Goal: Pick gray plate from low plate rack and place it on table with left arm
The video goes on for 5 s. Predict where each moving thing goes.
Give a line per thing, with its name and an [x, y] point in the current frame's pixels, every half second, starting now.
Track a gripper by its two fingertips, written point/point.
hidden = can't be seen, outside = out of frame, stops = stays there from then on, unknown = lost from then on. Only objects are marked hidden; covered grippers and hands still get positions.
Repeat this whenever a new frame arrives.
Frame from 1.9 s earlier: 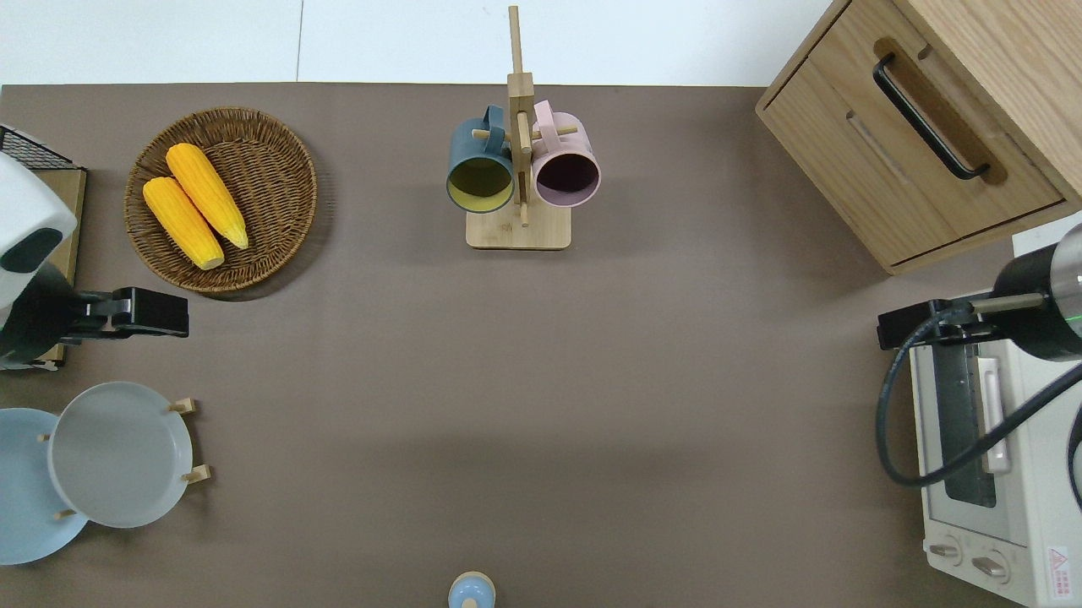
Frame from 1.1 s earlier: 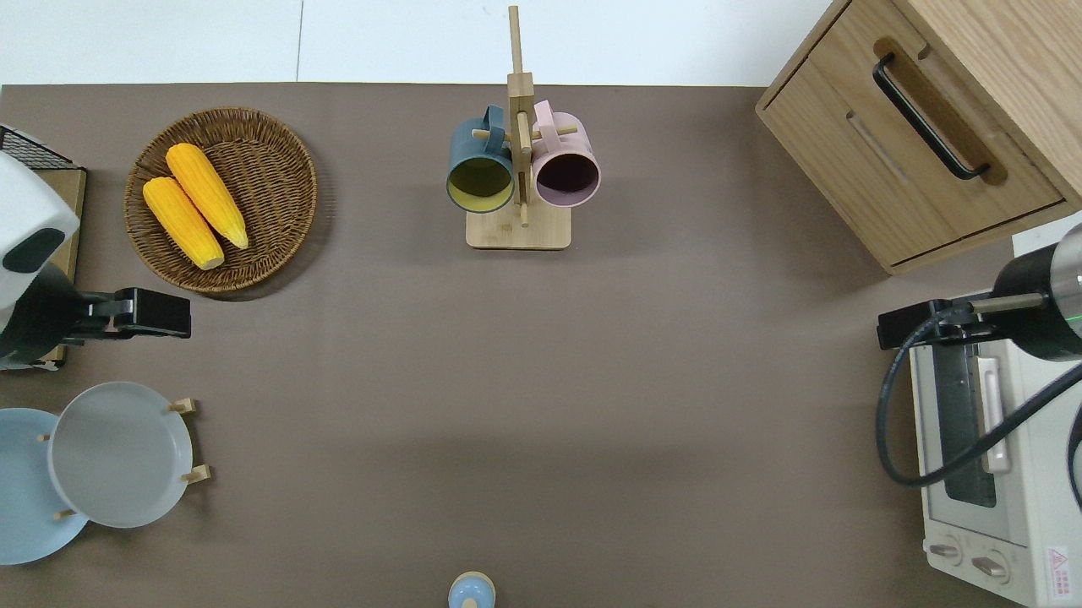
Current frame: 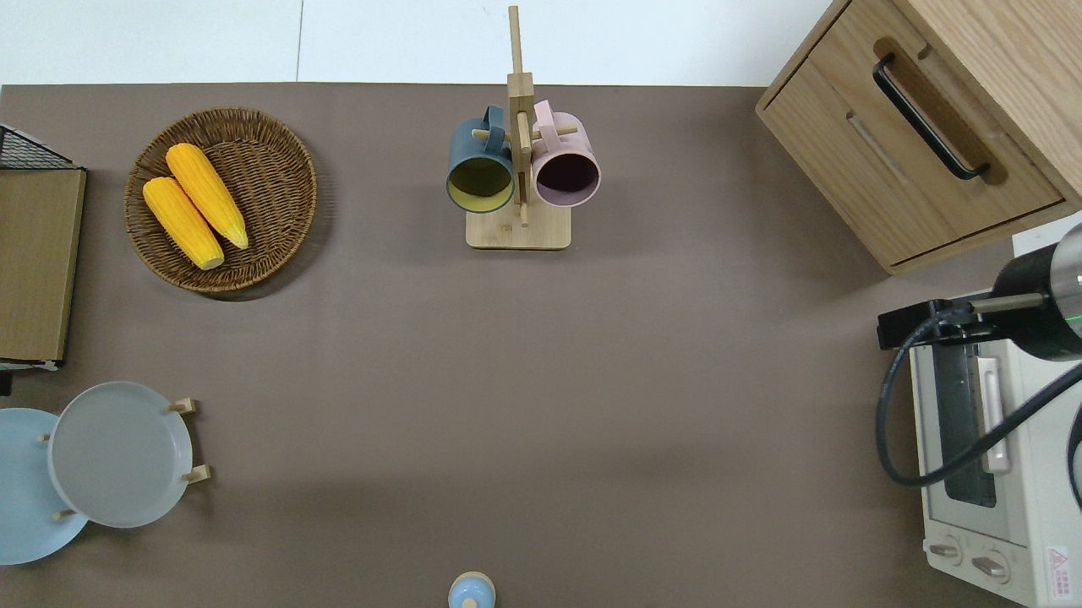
gray plate: [120, 454] [120, 454] [120, 454] [120, 454] [120, 454] [121, 453] [119, 454] [102, 461] [47, 468] [3, 471] [89, 445]
left gripper: [10, 375]/[10, 392] [13, 414]/[13, 431] [49, 432]/[47, 447] [88, 445]/[81, 448] [98, 453]/[83, 449] [93, 452]/[82, 449] [90, 450]/[82, 449] [72, 453]/[64, 452] outside outside [66, 426]/[57, 424]

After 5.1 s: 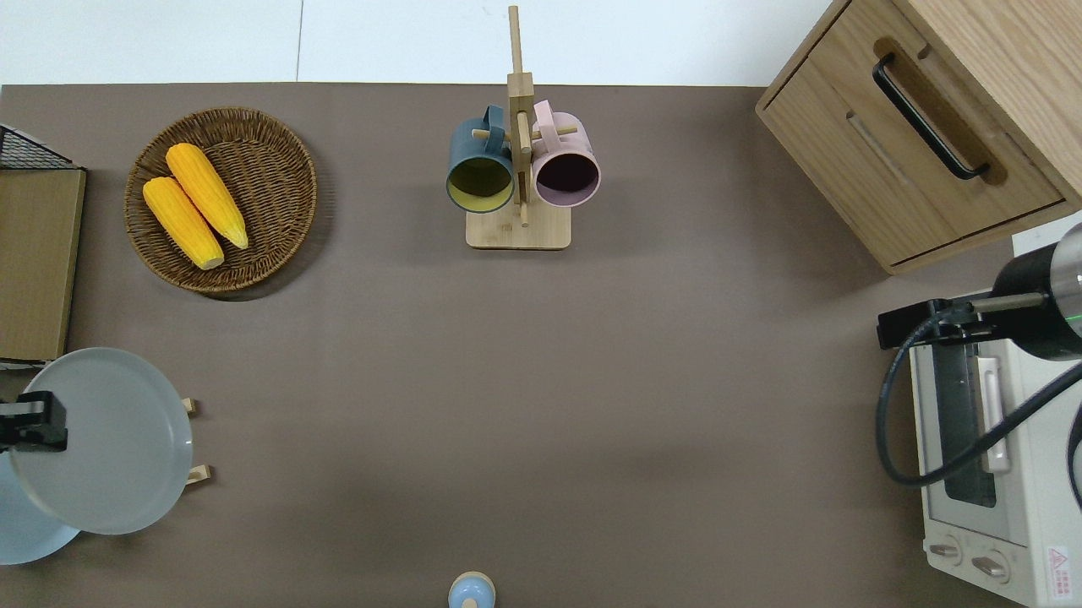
gray plate: [101, 441] [171, 436] [236, 443] [301, 452] [345, 453] [349, 451] [354, 448] [359, 444] stops
left gripper: [66, 426]/[57, 424] [137, 419]/[129, 418] [212, 422]/[202, 423] [286, 426]/[276, 429] [336, 427]/[326, 431] [344, 426]/[334, 429] [347, 425]/[337, 428] [347, 424]/[338, 428] [349, 420]/[334, 426] [334, 391]/[320, 401] [294, 358]/[282, 369]

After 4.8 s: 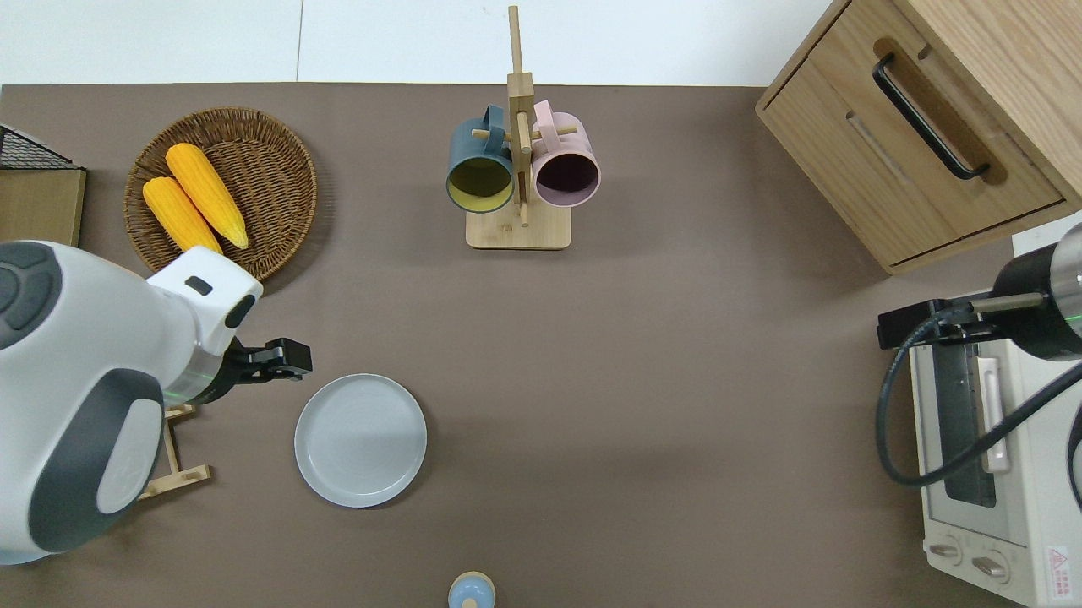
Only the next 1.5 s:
left gripper: [311, 358]/[299, 370] [267, 357]/[257, 369] [224, 356]/[215, 369] [205, 356]/[200, 370]

